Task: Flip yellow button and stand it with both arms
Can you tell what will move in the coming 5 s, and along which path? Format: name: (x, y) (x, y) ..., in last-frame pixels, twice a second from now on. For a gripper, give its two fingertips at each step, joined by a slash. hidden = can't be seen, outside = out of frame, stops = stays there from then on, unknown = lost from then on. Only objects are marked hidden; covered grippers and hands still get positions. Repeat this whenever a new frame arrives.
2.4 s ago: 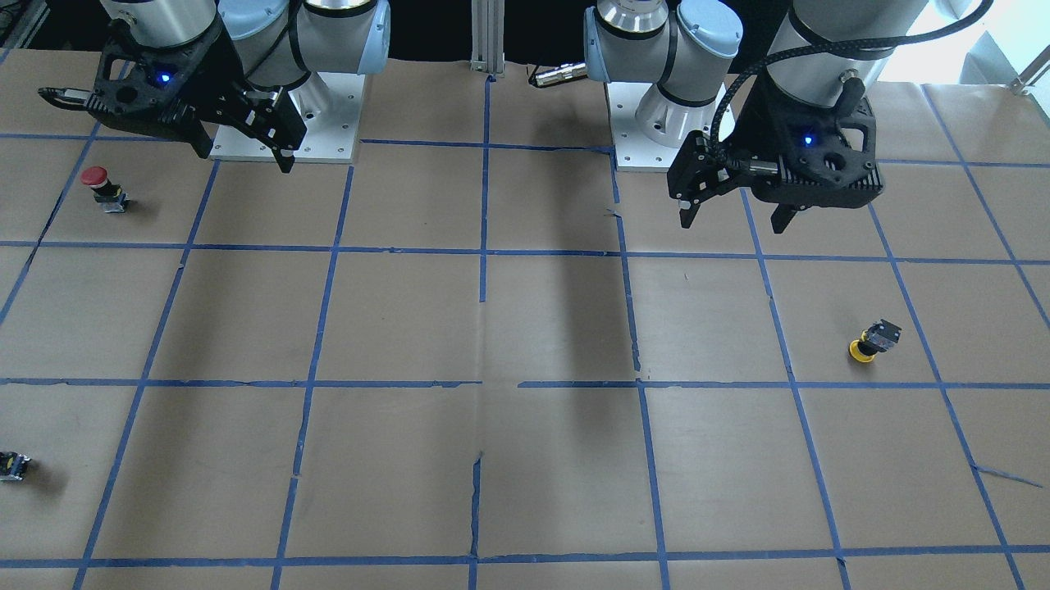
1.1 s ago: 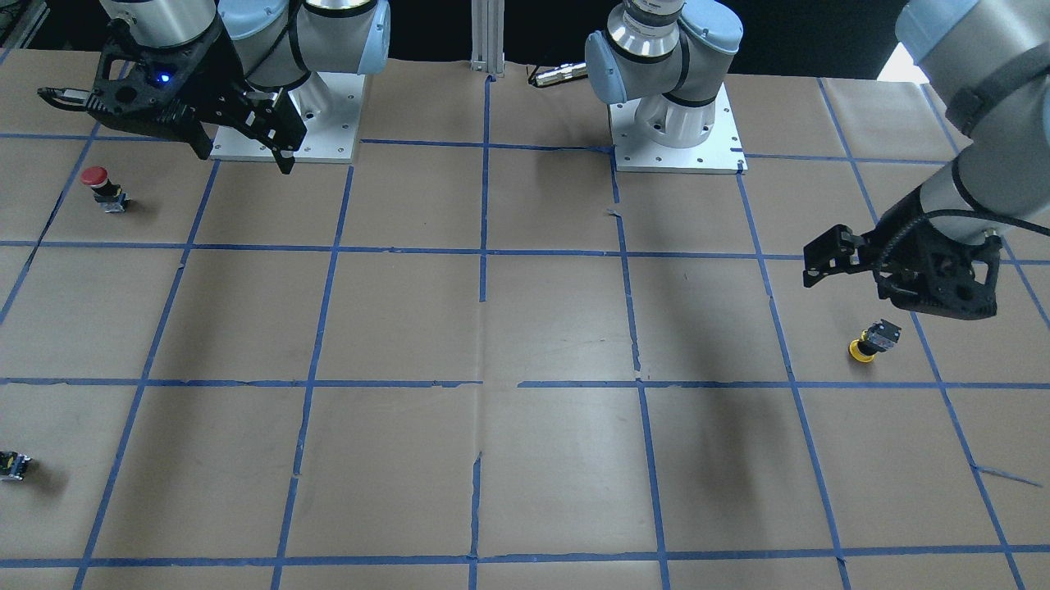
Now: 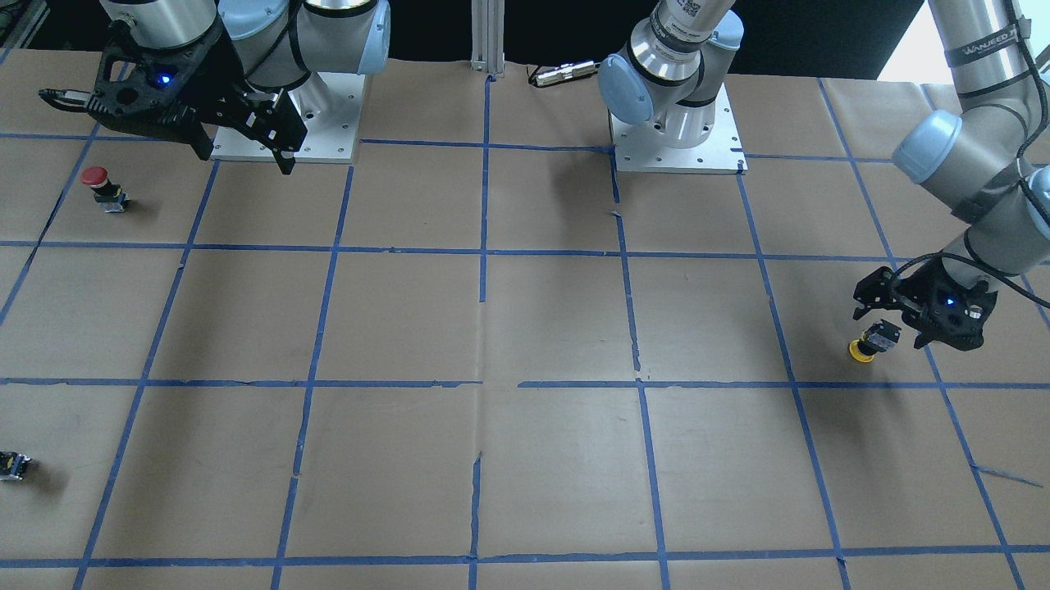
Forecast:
yellow push button: (874, 341) (877, 342) (879, 344) (801, 323) (691, 293) (581, 252) (472, 148) (439, 113) (437, 107) stops
robot's left gripper: (912, 343)/(856, 317) (906, 351)/(855, 325) (894, 349)/(869, 336) (873, 348)/(849, 333) (748, 316)/(728, 299) (597, 263)/(582, 243) (477, 161)/(469, 133) (450, 118)/(449, 85) stops
robot's right gripper: (287, 169)/(212, 155) (287, 169)/(212, 155) (287, 169)/(212, 156) (288, 170)/(214, 156) (288, 172)/(215, 159) (299, 196)/(251, 181) (319, 206)/(304, 179) (327, 182)/(330, 148) (349, 129)/(359, 97) (388, 123)/(391, 87) (394, 125)/(396, 89)

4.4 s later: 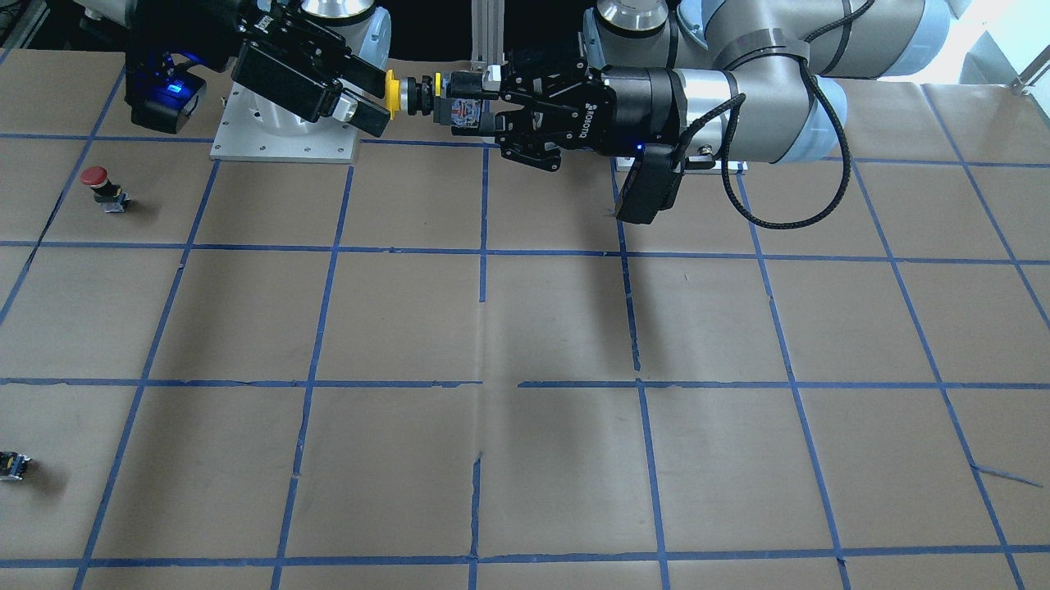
yellow push button: (435, 102) (435, 102) (435, 100) (411, 115) (378, 135) (344, 156) (280, 198) (210, 243) (139, 288) (93, 296) (59, 303)
robot's left gripper: (449, 119)/(449, 86) (449, 119)/(449, 86) (449, 117)/(449, 84) (450, 117)/(449, 82) (460, 132)/(458, 67) (482, 183)/(467, 128) (560, 279)/(519, 249) (716, 289)/(645, 280) (781, 241)/(701, 241) (774, 235)/(694, 234) (771, 236)/(691, 234)
robot's right gripper: (387, 123)/(389, 88) (392, 125)/(395, 88) (404, 119)/(405, 100) (403, 118)/(405, 100) (395, 122)/(397, 105) (315, 168)/(321, 151) (277, 232)/(271, 217) (214, 256)/(190, 254) (147, 290)/(118, 298) (88, 283)/(60, 301) (66, 292)/(43, 314)

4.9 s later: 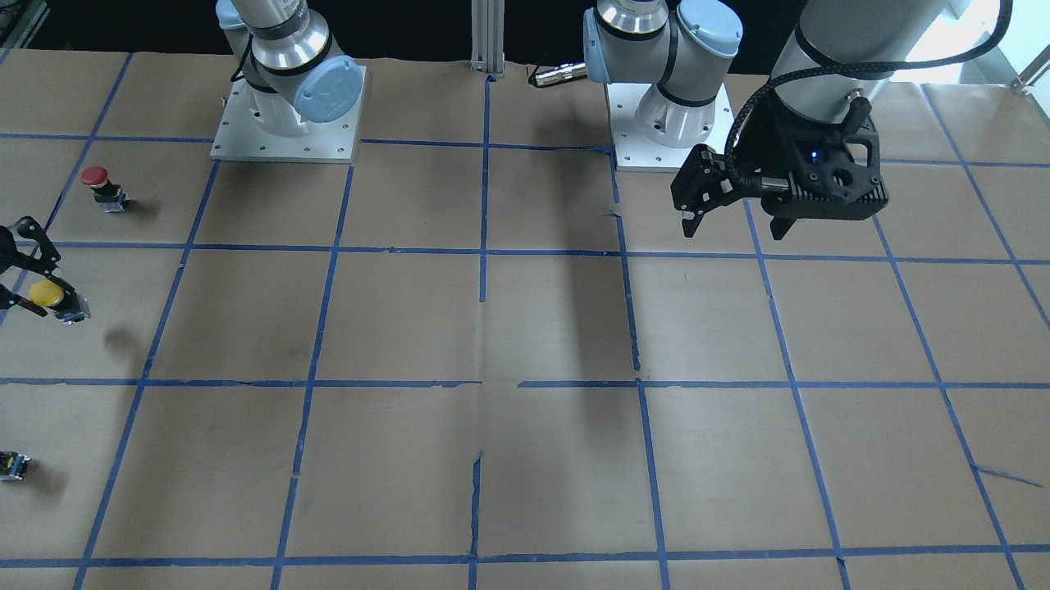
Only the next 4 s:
robot's right gripper: (69, 291)/(45, 312) (63, 293)/(44, 316) (70, 297)/(52, 320) (72, 280)/(35, 327) (50, 263)/outside (81, 225)/(9, 256) (212, 206)/(139, 205) (285, 164)/(213, 151) (289, 146)/(215, 133)

